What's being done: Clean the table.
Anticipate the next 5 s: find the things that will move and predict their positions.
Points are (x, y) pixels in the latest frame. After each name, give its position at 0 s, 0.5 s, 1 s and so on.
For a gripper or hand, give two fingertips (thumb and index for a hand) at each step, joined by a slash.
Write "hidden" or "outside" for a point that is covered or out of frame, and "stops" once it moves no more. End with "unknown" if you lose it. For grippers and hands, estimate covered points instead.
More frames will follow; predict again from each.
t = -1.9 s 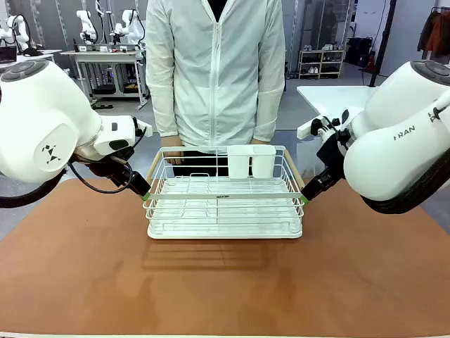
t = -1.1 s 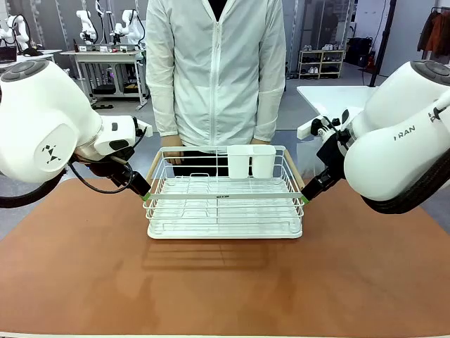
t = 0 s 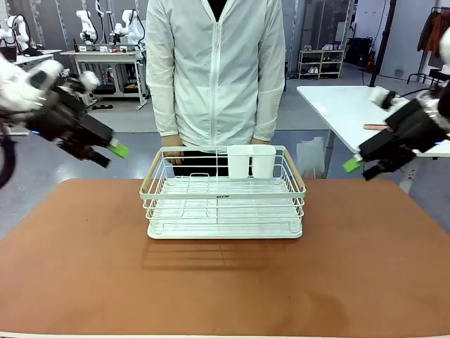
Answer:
lint roller with pink handle: (391, 127) (391, 127) (391, 127) (391, 127) (391, 127) (391, 127) (391, 127) (391, 127) (391, 127) (391, 113) (373, 110)
hand on the left: (183, 158)/(179, 164) (183, 158)/(179, 164) (183, 158)/(179, 164) (184, 158)/(180, 164) (188, 156)/(185, 163) (201, 157)/(198, 164) (218, 159)/(214, 166) (232, 168)/(228, 175) (252, 158)/(247, 165) (266, 153)/(262, 161) (270, 147)/(265, 156)
hand on the right: (250, 158)/(254, 165) (250, 158)/(254, 165) (250, 158)/(254, 165) (250, 158)/(254, 165) (254, 157)/(258, 164) (265, 152)/(269, 159) (273, 144)/(277, 150) (296, 126)/(303, 128) (363, 121)/(373, 120) (377, 115)/(382, 118) (367, 111)/(367, 119)
robot's left gripper: (138, 165)/(119, 168) (54, 132)/(46, 157) outside outside outside outside stops
robot's right gripper: (355, 178)/(336, 173) (387, 189)/(379, 167) outside outside outside stops

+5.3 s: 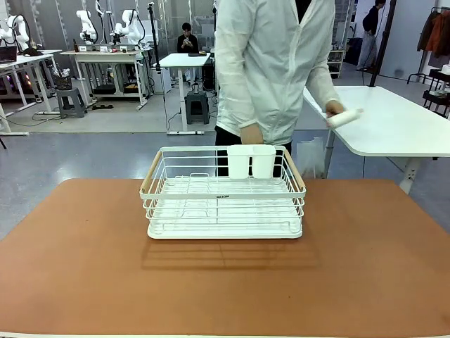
lint roller with pink handle: (344, 118) (262, 113) (238, 103) (252, 112) (321, 106) (361, 118) (362, 117) (354, 120) (347, 118) (350, 119) (352, 120)
hand on the left: (264, 143)/(259, 151) (262, 108)/(261, 118) (222, 102)/(229, 109) (221, 121)/(225, 129) (203, 154)/(207, 162) (197, 158)/(195, 168) (198, 161)/(196, 170) (193, 161)/(190, 170) (187, 164)/(185, 173) stops
hand on the right: (340, 113)/(336, 121) (264, 111)/(266, 116) (245, 102)/(244, 108) (258, 108)/(253, 118) (332, 102)/(320, 113) (372, 110)/(360, 124) (374, 109)/(360, 123) (365, 113)/(353, 127) (357, 110)/(347, 125) (360, 111)/(349, 125) (363, 111)/(352, 127)
robot's right gripper: outside outside outside outside outside outside outside outside outside (432, 123)/(424, 79) (408, 122)/(397, 80)

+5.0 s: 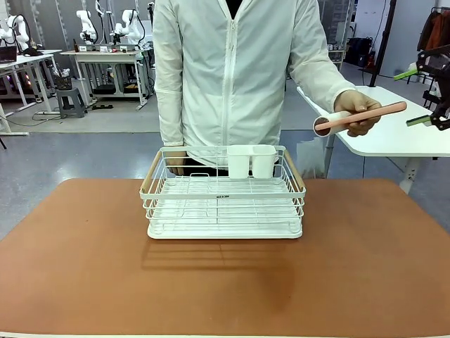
hand on the left: (184, 166)/(182, 175) (184, 166)/(182, 175) (185, 166)/(183, 175) (185, 166)/(183, 175) (186, 166)/(184, 175) (185, 166)/(183, 175) (184, 166)/(182, 175) (181, 167)/(179, 176) (170, 169)/(166, 178) (154, 169)/(145, 182) (166, 166)/(149, 176)
hand on the right: (363, 111)/(352, 127) (363, 111)/(352, 127) (365, 111)/(354, 127) (366, 111)/(355, 127) (366, 111)/(355, 127) (364, 110)/(355, 128) (356, 117)/(348, 139) (327, 152)/(317, 171) (286, 158)/(293, 168) (286, 164)/(297, 174) (283, 166)/(297, 176)
robot's right gripper: (408, 122)/(397, 80) (386, 133)/(372, 95) (383, 133)/(369, 96) (380, 126)/(370, 98) (371, 118)/(368, 110) (371, 115)/(371, 114) (374, 119)/(371, 111) stops

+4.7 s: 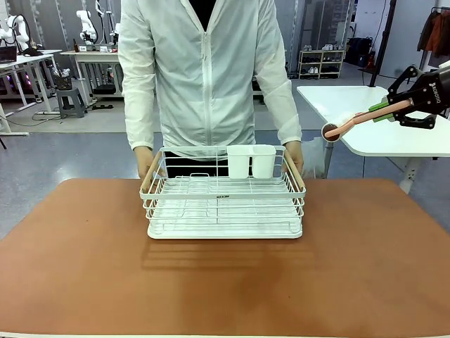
white wire dish rack: (223, 192) (222, 185) (215, 139) (222, 123) (223, 102) (218, 93) (219, 100) (222, 114) (222, 124) (220, 128) (217, 129)
lint roller with pink handle: (359, 121) (359, 121) (359, 121) (359, 121) (360, 128) (334, 136) (319, 146) (313, 153) (304, 169) (294, 187) (290, 194)
hand on the left: (164, 173)/(148, 183) (167, 161)/(150, 171) (167, 126)/(155, 139) (178, 111)/(166, 123) (177, 96)/(173, 115) (171, 88)/(173, 109) (167, 99)/(175, 121) (170, 108)/(173, 130) (172, 112)/(169, 133) (170, 113)/(166, 136) (168, 113)/(164, 137)
hand on the right: (284, 170)/(297, 179) (282, 164)/(297, 174) (277, 136)/(291, 151) (283, 121)/(290, 138) (277, 113)/(267, 138) (267, 112)/(251, 133) (274, 112)/(257, 133) (280, 115)/(273, 136) (277, 116)/(279, 139) (273, 117)/(276, 140) (270, 118)/(273, 142)
robot's right gripper: (374, 119)/(371, 111) (374, 119)/(371, 111) (374, 119)/(371, 111) (374, 119)/(371, 111) (374, 120)/(371, 112) (359, 123)/(353, 118) (324, 144)/(319, 140) (329, 140)/(323, 136) (317, 159)/(312, 155) (307, 178)/(302, 174) (304, 186)/(299, 182)

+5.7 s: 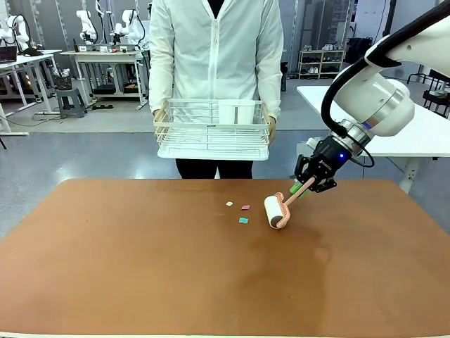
lint roller with pink handle: (284, 205) (260, 205) (237, 206) (213, 206) (227, 194) (241, 182) (270, 176) (319, 179) (320, 180) (313, 178) (305, 177)
robot's right gripper: (298, 197)/(293, 193) (275, 198)/(270, 194) (241, 199)/(236, 195) (227, 199)/(223, 195) (210, 193)/(205, 189) (220, 170)/(215, 165) (282, 167)/(278, 162) (333, 169)/(328, 166) (334, 170)/(329, 166) (330, 165)/(325, 161) (315, 166)/(310, 163)

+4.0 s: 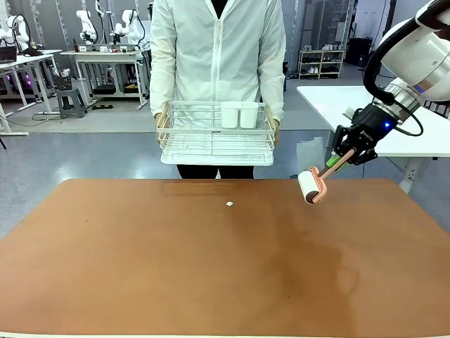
lint roller with pink handle: (320, 180) (313, 178) (305, 177) (302, 184) (280, 191) (253, 194) (224, 196) (218, 190) (229, 166) (285, 160) (343, 160)
pink paper scrap: hidden hidden hidden hidden hidden hidden (216, 188) (208, 184) (220, 159) (272, 154) (327, 155)
light blue paper scrap: hidden hidden hidden hidden hidden hidden hidden (210, 192) (221, 168) (277, 163) (336, 166)
robot's right gripper: (334, 170)/(329, 166) (330, 165)/(325, 161) (315, 166)/(310, 163) (315, 173)/(310, 170) (296, 183)/(291, 179) (265, 184)/(260, 180) (237, 186)/(231, 183) (229, 181)/(224, 178) (240, 158)/(235, 155) (289, 149)/(283, 146) (362, 146)/(355, 145)

